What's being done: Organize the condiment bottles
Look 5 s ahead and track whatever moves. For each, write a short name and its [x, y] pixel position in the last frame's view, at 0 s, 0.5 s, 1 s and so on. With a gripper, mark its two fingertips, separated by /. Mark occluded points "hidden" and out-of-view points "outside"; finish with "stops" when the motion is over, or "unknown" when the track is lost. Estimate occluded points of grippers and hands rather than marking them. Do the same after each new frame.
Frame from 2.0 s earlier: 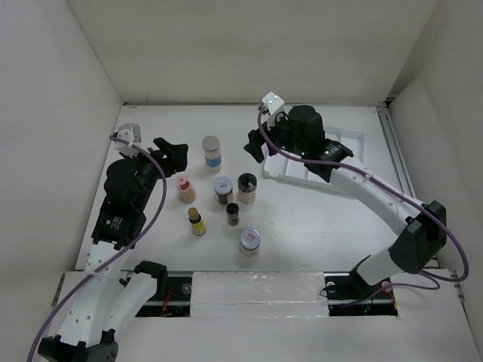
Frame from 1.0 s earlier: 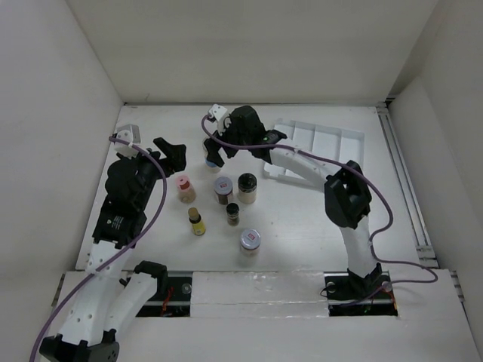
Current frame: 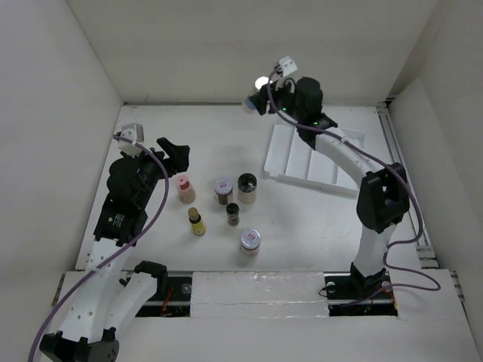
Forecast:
tall bottle with blue label: [255, 95] [274, 110] [286, 120] stops
black-lidded jar of pale powder: [247, 188] [247, 188] [247, 188] [247, 188] [247, 188] [247, 188] [246, 187] [278, 141] [302, 128] stops
robot's right gripper: [249, 98]/[263, 90] [277, 110]/[290, 106] [281, 117]/[294, 113] [279, 115]/[299, 109] [251, 170]/[268, 155] [243, 196]/[257, 178] [238, 186]/[248, 174] [272, 134]/[288, 125] [302, 122]/[318, 120] [297, 119]/[318, 115] [250, 160]/[262, 148]

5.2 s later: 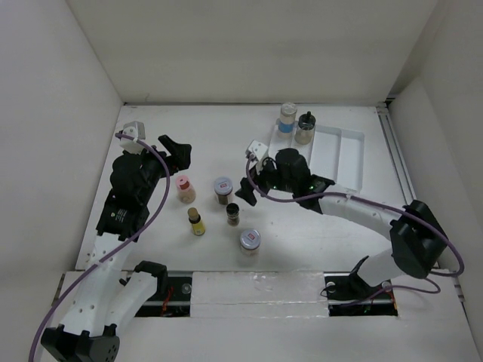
dark sauce jar with silver lid: [223, 190] [223, 190] [245, 168] [286, 140] [330, 138] [330, 136] [330, 136] [330, 136] [330, 136] [330, 136] hidden
light sauce jar with silver lid: [250, 242] [250, 242] [250, 242] [250, 242] [250, 242] [250, 242] [250, 242] [250, 242] [249, 240] [276, 199] [323, 152]
robot's right gripper: [235, 193]/[248, 172] [216, 194]/[229, 175] [216, 188]/[227, 176] [292, 130]/[309, 125] [325, 129]/[342, 130] [321, 123]/[342, 123] [270, 163]/[290, 149] [253, 249]/[259, 224] [246, 248]/[252, 227] [269, 195]/[283, 180] [317, 156]/[335, 153]

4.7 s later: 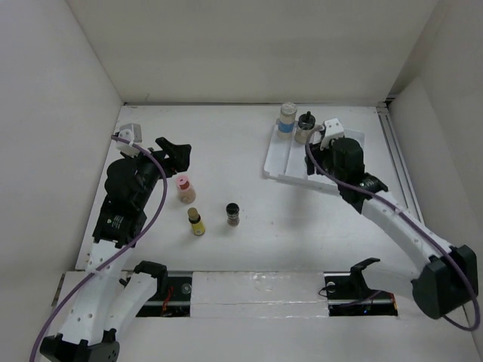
light sauce jar with silver lid: [319, 149] [327, 155] [327, 152] [327, 152] hidden hidden hidden hidden [327, 152] stops
small black-capped spice shaker: [232, 214] [232, 214] [232, 214] [236, 209] [253, 182] [271, 155] [281, 144] stops
small bottle with yellow label: [196, 222] [196, 222] [196, 222] [196, 222] [196, 222] [196, 222] [196, 222] [196, 222] [196, 221] [195, 220] [223, 201]
robot's right gripper: [305, 158]/[324, 152] [320, 151]/[337, 150] [297, 138]/[322, 132] [235, 225]/[245, 203] [223, 208]/[228, 198] [264, 132]/[274, 127] [276, 138]/[285, 134] [271, 134]/[292, 125] [211, 214]/[217, 190] [191, 221]/[194, 199] [187, 215]/[188, 207]

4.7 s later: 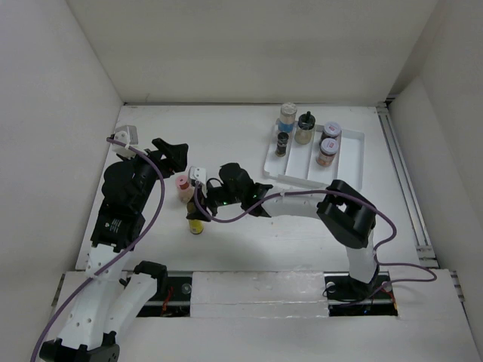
small bottle with yellow label: [195, 219] [244, 188] [294, 156] [304, 147] [303, 142] stops
pink-capped spice bottle: [185, 189] [185, 189] [185, 189] [185, 189] [185, 189] [185, 189] [198, 181] [273, 137] [336, 104] [342, 121] [349, 138]
robot's right gripper: [186, 217]/[187, 205] [211, 187]/[214, 179] [297, 132]/[305, 130] [300, 131]/[307, 129] [295, 125]/[317, 119] [202, 190]/[211, 171] [174, 193]/[183, 172] [190, 182]/[196, 170] [341, 99]/[357, 99] [352, 125]/[365, 127] [350, 125]/[366, 129]

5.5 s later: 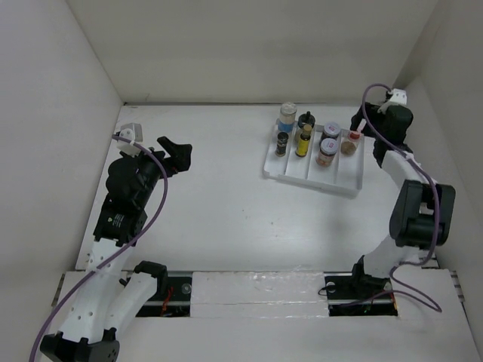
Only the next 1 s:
robot's right gripper: [353, 117]/[375, 122] [275, 133]/[295, 109] [234, 225]/[242, 204]

